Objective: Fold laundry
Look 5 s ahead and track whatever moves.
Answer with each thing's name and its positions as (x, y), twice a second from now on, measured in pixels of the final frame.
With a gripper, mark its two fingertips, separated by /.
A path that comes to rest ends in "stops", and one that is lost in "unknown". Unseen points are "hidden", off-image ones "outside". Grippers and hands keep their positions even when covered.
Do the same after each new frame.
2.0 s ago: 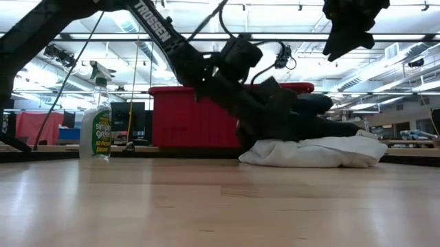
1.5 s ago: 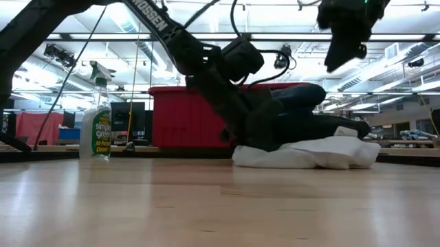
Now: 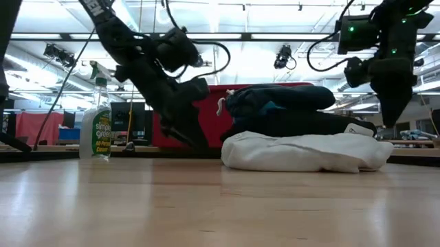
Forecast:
white folded garment: (307, 152) (305, 152) (284, 151) (229, 150) (227, 150) (227, 150) (224, 150) (217, 145) (220, 142) (224, 139) (227, 129)
black folded garment: (298, 126) (297, 126) (277, 126) (227, 128) (223, 128) (222, 128) (221, 127) (222, 120) (224, 113) (226, 106) (229, 94)
dark teal folded garment: (279, 100) (278, 100) (262, 101) (215, 104) (211, 104) (210, 104) (210, 105) (217, 98) (219, 91) (221, 84) (224, 72)
robot's left gripper: (203, 151)/(207, 149) (189, 162)/(191, 160) (168, 148)/(169, 146) (155, 138)/(157, 135) (143, 153)/(146, 152) (148, 163)/(150, 165) (162, 164)/(165, 165) (185, 149)/(190, 149) (186, 146)/(190, 147) (197, 136)/(201, 138) (204, 125)/(207, 126)
robot's right gripper: (385, 124)/(387, 127) (393, 150)/(393, 151) (349, 168)/(348, 168) (276, 165)/(277, 164) (298, 148)/(299, 148) (289, 164)/(291, 162) (271, 164)/(272, 162) (245, 160)/(247, 158) (243, 156)/(244, 153) (244, 144)/(245, 141) (247, 133)/(248, 130)

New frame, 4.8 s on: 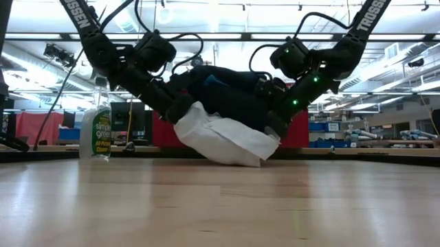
white folded garment: (225, 137) (229, 118) (232, 99) (235, 79) (233, 68) (227, 67) (228, 71) hidden hidden hidden hidden
black folded garment: (228, 102) (231, 82) (234, 63) (237, 44) (237, 35) (233, 40) (233, 52) hidden hidden hidden hidden
dark teal folded garment: (222, 80) (226, 60) (230, 41) (234, 21) (234, 13) (230, 21) (229, 34) hidden hidden hidden hidden
robot's left gripper: (201, 131)/(205, 132) (206, 109)/(210, 109) (216, 85)/(220, 85) (218, 68)/(222, 67) (215, 53)/(219, 51) (218, 51)/(221, 50) (217, 66)/(221, 67) (214, 118)/(217, 119) (198, 136)/(200, 137) (203, 62)/(206, 62) (224, 46)/(224, 46)
robot's right gripper: (246, 139)/(247, 136) (250, 116)/(251, 113) (251, 93)/(253, 91) (246, 75)/(248, 73) (247, 59)/(250, 57) (234, 56)/(237, 55) (235, 68)/(238, 67) (242, 121)/(245, 119) (267, 129)/(269, 127) (261, 54)/(264, 56) (266, 23)/(267, 23)

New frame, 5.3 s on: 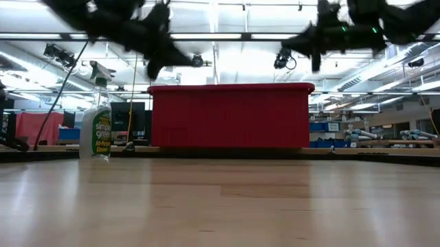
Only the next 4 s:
robot's left gripper: (199, 61)/(199, 61) (152, 82)/(152, 82) (132, 66)/(132, 66) (125, 63)/(125, 62) stops
robot's right gripper: (279, 39)/(279, 39) (305, 57)/(305, 58) (319, 54)/(319, 55) (317, 59)/(317, 61) stops

